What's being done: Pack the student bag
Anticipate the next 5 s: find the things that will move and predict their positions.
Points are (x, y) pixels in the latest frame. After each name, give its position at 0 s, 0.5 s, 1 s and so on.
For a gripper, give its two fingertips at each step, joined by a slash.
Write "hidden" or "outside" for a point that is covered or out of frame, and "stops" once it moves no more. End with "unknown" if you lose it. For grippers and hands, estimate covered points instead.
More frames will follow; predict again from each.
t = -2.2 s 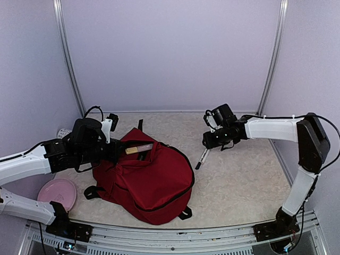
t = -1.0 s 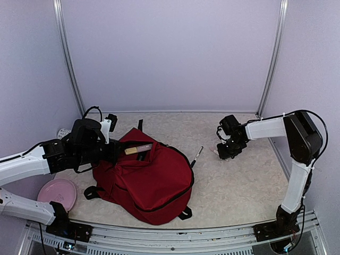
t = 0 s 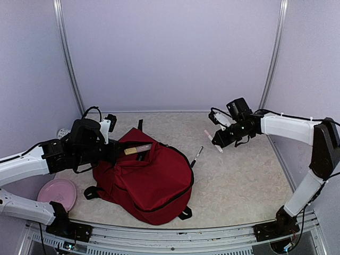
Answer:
white pen with pink cap: (214, 141) (143, 141) (140, 150) (144, 152) stops
white marker with black cap: (197, 157) (197, 157) (197, 157) (197, 157) (198, 157) (199, 158) (202, 159) (208, 158) (202, 141) (135, 152) hidden
robot's right gripper: (213, 142)/(213, 142) (144, 141)/(144, 141) (143, 152)/(143, 152) (145, 154)/(144, 137) (177, 112)/(187, 102) (192, 152)/(207, 147) (199, 159)/(209, 155) (206, 156)/(206, 156) (199, 139)/(199, 139) (131, 152)/(131, 152) (135, 146)/(135, 146)

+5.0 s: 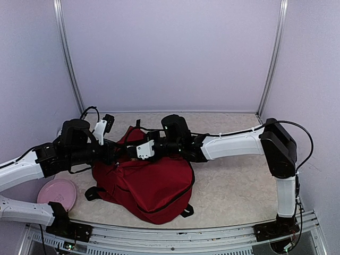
red backpack: (144, 177) (146, 177) (145, 177) (144, 177) (144, 177) (144, 177) (149, 173) (158, 170) stops
robot's left gripper: (123, 148)/(125, 148) (127, 149)/(128, 150) (119, 131)/(133, 133) (97, 159)/(108, 153) (98, 171)/(110, 162) (99, 170)/(111, 161) (99, 159)/(111, 153) (124, 163)/(141, 174) (125, 153)/(145, 167) (123, 154)/(134, 160) (110, 149)/(122, 151)
robot's right gripper: (135, 145)/(135, 145) (144, 153)/(143, 137) (145, 147)/(147, 135) (116, 181)/(115, 167) (114, 177)/(112, 171) (114, 173)/(114, 173) (123, 153)/(123, 153) (140, 150)/(140, 150) (140, 148)/(141, 147) (138, 145)/(139, 142) (132, 156)/(133, 150)

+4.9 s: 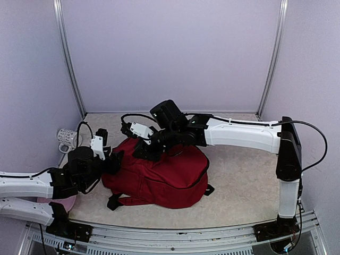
red backpack: (158, 171) (158, 171) (158, 171) (159, 171) (160, 169) (160, 172) (159, 176) (173, 171) (174, 185) stops
robot's left gripper: (111, 149)/(123, 151) (111, 151)/(123, 153) (122, 155)/(134, 164) (131, 154)/(147, 170) (143, 158)/(144, 159) (137, 173)/(137, 173) (131, 175)/(132, 176) (133, 136)/(134, 137) (138, 152)/(148, 164) (115, 137)/(131, 148) (82, 140)/(101, 135)
robot's right gripper: (134, 155)/(135, 149) (138, 157)/(139, 154) (136, 153)/(136, 153) (141, 146)/(141, 146) (144, 137)/(144, 137) (170, 122)/(170, 122) (173, 132)/(173, 132) (202, 103)/(202, 103) (217, 142)/(221, 143) (237, 120)/(248, 125) (257, 128)/(270, 134)

